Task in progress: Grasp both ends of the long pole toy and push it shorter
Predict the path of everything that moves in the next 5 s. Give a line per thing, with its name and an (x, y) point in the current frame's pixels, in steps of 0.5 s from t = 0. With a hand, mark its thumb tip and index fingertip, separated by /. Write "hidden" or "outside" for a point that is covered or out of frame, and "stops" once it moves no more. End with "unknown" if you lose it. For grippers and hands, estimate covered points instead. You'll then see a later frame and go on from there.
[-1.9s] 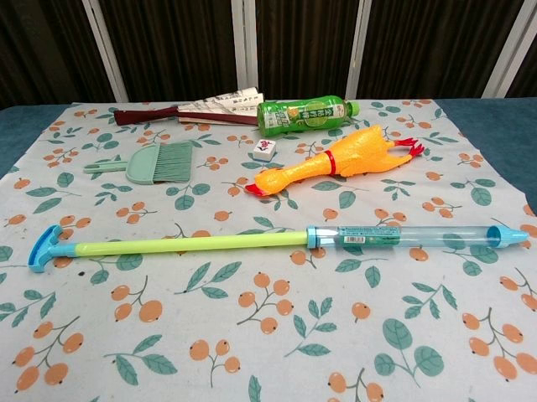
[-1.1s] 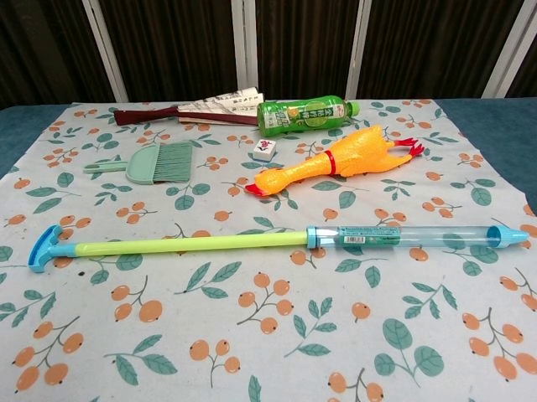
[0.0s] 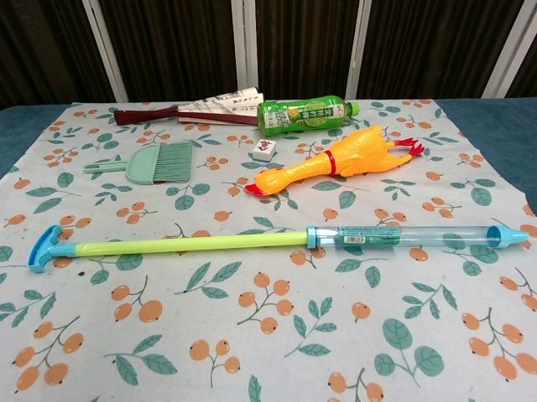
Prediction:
green and blue telescopic water squirter: (281, 240) (281, 240) (281, 240) (281, 240) (281, 240) (280, 240) (279, 240) (287, 242) (300, 246) (299, 243) (297, 241)
left robot hand: outside (0, 209)/(29, 181) (60, 240)/(74, 214) (71, 252)/(81, 233) (71, 256)/(78, 238) (70, 258)/(76, 242) (70, 258)/(76, 243) (76, 253)/(80, 238) (85, 247)/(88, 233) (78, 237)/(83, 222) (74, 232)/(79, 218)

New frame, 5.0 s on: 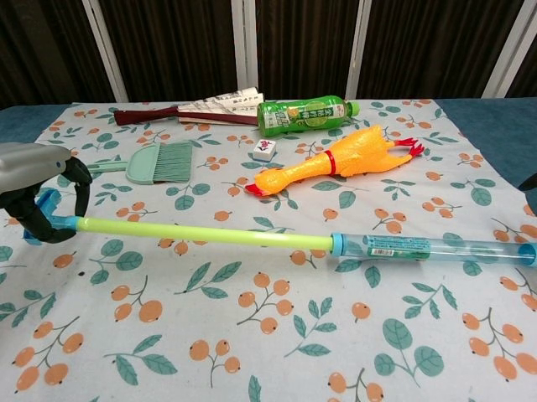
green and blue telescopic water squirter: (297, 241) (297, 241) (298, 241) (297, 243) (294, 244) (292, 240) (291, 234) (294, 227) (290, 221) (281, 218) (275, 220)
left robot hand: (74, 232)/(79, 218) (73, 231)/(78, 217) (72, 228)/(77, 213) (71, 228)/(76, 214) (68, 231)/(73, 217) (70, 232)/(75, 218) (83, 233)/(88, 218) (107, 230)/(112, 215) (126, 230)/(131, 214) (137, 227)/(142, 211) (149, 229)/(153, 212)
right robot hand: (535, 247)/(519, 188) (535, 256)/(520, 212) (535, 266)/(521, 233) (535, 272)/(529, 247) (535, 274)/(535, 253) (535, 266)/(534, 247) (533, 254)/(524, 235) (513, 245)/(503, 224) (482, 232)/(473, 211) (451, 226)/(444, 205) (439, 230)/(432, 209)

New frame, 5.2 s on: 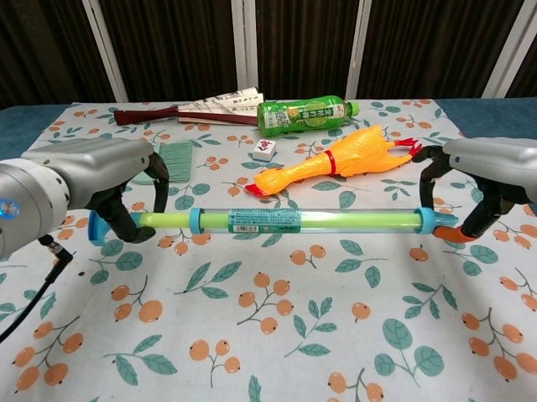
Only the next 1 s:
green and blue telescopic water squirter: (274, 221) (273, 243) (273, 253)
left robot hand: (154, 231)/(158, 214) (154, 242)/(170, 204) (133, 244)/(161, 175)
right robot hand: (435, 232)/(428, 210) (439, 231)/(419, 200) (471, 227)/(439, 164)

